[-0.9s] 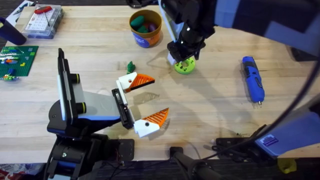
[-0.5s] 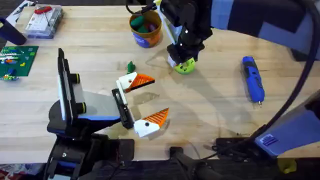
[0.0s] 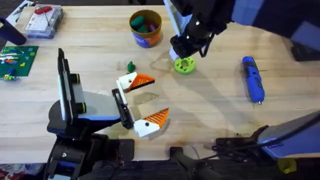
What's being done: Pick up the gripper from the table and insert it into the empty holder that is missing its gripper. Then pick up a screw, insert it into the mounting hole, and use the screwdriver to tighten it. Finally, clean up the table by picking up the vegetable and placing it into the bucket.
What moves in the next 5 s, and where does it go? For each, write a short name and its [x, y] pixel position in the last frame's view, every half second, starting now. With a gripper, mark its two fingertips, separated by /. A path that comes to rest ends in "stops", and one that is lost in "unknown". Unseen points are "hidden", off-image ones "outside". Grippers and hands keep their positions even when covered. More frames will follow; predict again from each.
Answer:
right gripper: [175, 60]/[177, 58] [174, 66]/[175, 64] [174, 69]/[175, 67] [174, 70]/[176, 68] [174, 71]/[176, 69] [175, 69]/[178, 67] [177, 69]/[179, 67] [178, 68]/[180, 66] [179, 67]/[181, 65] [175, 60]/[178, 58] [168, 47]/[172, 44]

